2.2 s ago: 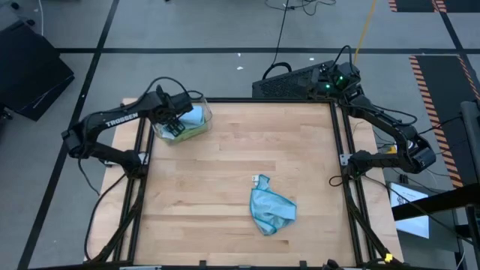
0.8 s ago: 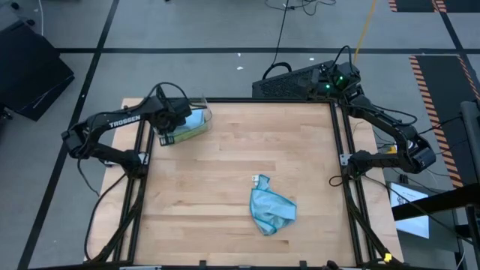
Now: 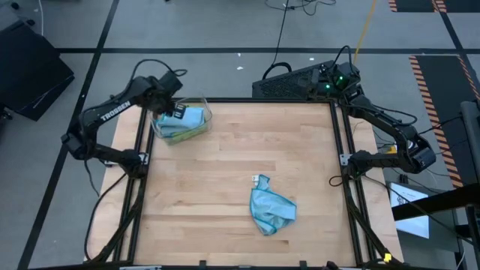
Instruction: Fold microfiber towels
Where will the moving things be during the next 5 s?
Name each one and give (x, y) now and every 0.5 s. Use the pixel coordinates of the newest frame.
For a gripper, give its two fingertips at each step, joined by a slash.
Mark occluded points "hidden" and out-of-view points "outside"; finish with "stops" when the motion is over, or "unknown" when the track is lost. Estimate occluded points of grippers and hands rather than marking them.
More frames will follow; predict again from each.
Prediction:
light blue microfiber towel with tag: (271, 207) (271, 207) (271, 207) (271, 207) (271, 207) (271, 207) (271, 207) (270, 206) (266, 198) (255, 184) (247, 174)
robot's left gripper: (164, 110)/(170, 112) (168, 125)/(168, 125) (176, 111)/(177, 111) (211, 115)/(214, 117) (242, 157)/(244, 167) (254, 184)/(255, 196) (253, 183)/(254, 192) (255, 187)/(255, 193) (255, 180)/(255, 180) (248, 156)/(248, 156) (244, 148)/(244, 148)
robot's right gripper: (290, 80)/(289, 87) (290, 80)/(289, 87) (290, 80)/(289, 87) (286, 103)/(286, 111) (286, 129)/(290, 133) (290, 135)/(294, 138) (291, 132)/(295, 134) (292, 130)/(296, 132) (292, 131)/(297, 133) (276, 145)/(280, 141) (253, 152)/(256, 149)

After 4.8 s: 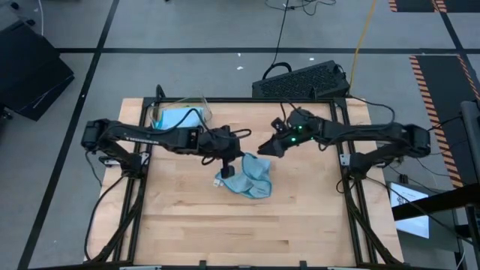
light blue microfiber towel with tag: (248, 178) (245, 168) (245, 157) (248, 156) (258, 154) (259, 153) (259, 150) (260, 149) (260, 150) (260, 146) (253, 140)
robot's left gripper: (244, 154)/(244, 154) (251, 132)/(251, 133) (254, 121)/(254, 121) (256, 121)/(257, 121) (251, 107)/(255, 119) (269, 112)/(272, 128) (269, 111)/(270, 115) (259, 103)/(259, 104) (265, 109)/(267, 121) (269, 111)/(269, 112) (260, 99)/(260, 99)
robot's right gripper: (258, 151)/(259, 147) (254, 150)/(257, 142) (257, 137)/(262, 129) (261, 130)/(261, 129) (274, 123)/(274, 123) (274, 120)/(274, 120) (274, 118)/(274, 118) (274, 119)/(276, 116) (275, 117)/(275, 117) (274, 118)/(274, 118) (273, 133)/(274, 128)

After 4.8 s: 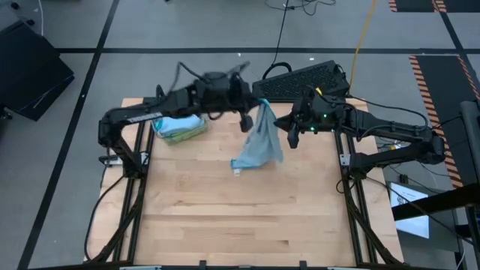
light blue microfiber towel with tag: (259, 141) (245, 138) (245, 137) (246, 135) (247, 134) (246, 134) (246, 134) (245, 135) (244, 136) (248, 141) (256, 130)
robot's left gripper: (266, 101)/(266, 101) (244, 110)/(244, 110) (241, 101)/(241, 102) (247, 97)/(247, 98) (247, 97)/(247, 97) (247, 97)/(247, 97) (246, 97)/(246, 97) (246, 95)/(246, 96) (245, 96)/(245, 96) (239, 108)/(239, 108) (235, 102)/(236, 103)
robot's right gripper: (274, 122)/(275, 120) (271, 152)/(271, 148) (267, 160)/(267, 153) (257, 160)/(259, 152) (247, 167)/(250, 160) (244, 160)/(247, 151) (244, 160)/(247, 151) (244, 159)/(247, 151) (246, 154)/(246, 154) (274, 131)/(274, 131) (296, 92)/(296, 92)

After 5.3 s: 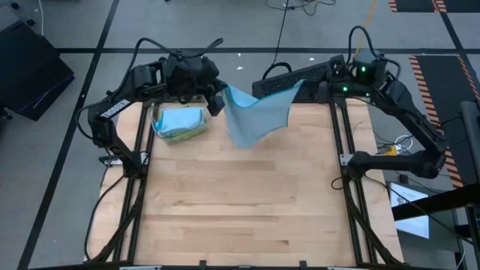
light blue microfiber towel with tag: (255, 113) (261, 123) (267, 164) (260, 133) (264, 140) (265, 151) (264, 167) (262, 175) (260, 149) (258, 122) (257, 101)
robot's left gripper: (227, 85)/(228, 85) (220, 124)/(220, 125) (221, 159)/(221, 159) (230, 113)/(230, 113) (218, 118)/(218, 118) (226, 155)/(226, 156) (226, 185)/(227, 185) (224, 184)/(225, 184) (230, 156)/(230, 156) (237, 119)/(237, 119) (229, 80)/(229, 80)
robot's right gripper: (301, 82)/(301, 82) (312, 116)/(312, 116) (304, 138)/(304, 138) (294, 91)/(294, 91) (304, 113)/(304, 113) (310, 151)/(310, 151) (311, 186)/(311, 186) (305, 192)/(305, 192) (296, 151)/(296, 151) (296, 89)/(296, 89) (296, 69)/(296, 69)

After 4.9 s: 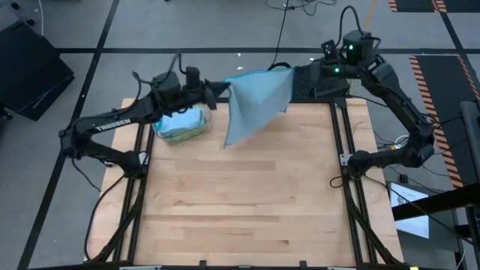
light blue microfiber towel with tag: (257, 101) (260, 100) (264, 105) (266, 114) (262, 135) (259, 137) (260, 150) (259, 164) (256, 168) (254, 166) (253, 165)
robot's left gripper: (231, 85)/(231, 85) (229, 84)/(229, 84) (227, 77)/(227, 77) (230, 111)/(230, 111) (230, 126)/(230, 126) (230, 128)/(230, 128) (227, 142)/(227, 142) (223, 173)/(223, 173) (224, 167)/(225, 167) (219, 151)/(220, 151) (220, 146)/(221, 146)
robot's right gripper: (296, 70)/(296, 70) (302, 69)/(302, 69) (300, 58)/(300, 58) (302, 81)/(302, 81) (300, 115)/(300, 115) (286, 101)/(286, 101) (295, 142)/(295, 142) (305, 176)/(305, 176) (295, 176)/(295, 176) (290, 158)/(290, 158) (291, 152)/(291, 152)

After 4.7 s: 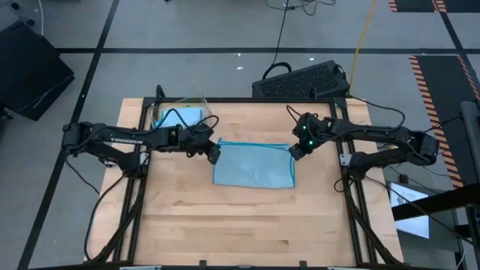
robot's left gripper: (220, 147)/(220, 147) (221, 144)/(222, 145) (218, 146)/(224, 149) (208, 173)/(216, 173) (212, 183)/(220, 180) (212, 182)/(218, 181) (217, 179)/(217, 179) (214, 177)/(214, 177) (216, 174)/(216, 174) (216, 176)/(217, 176) (216, 179)/(216, 179)
robot's right gripper: (291, 155)/(291, 155) (290, 149)/(291, 149) (289, 154)/(294, 152) (291, 160)/(296, 159) (289, 159)/(294, 158) (283, 156)/(288, 155) (247, 144)/(251, 143) (224, 138)/(229, 134) (225, 141)/(228, 133) (225, 145)/(229, 136) (226, 148)/(230, 139)

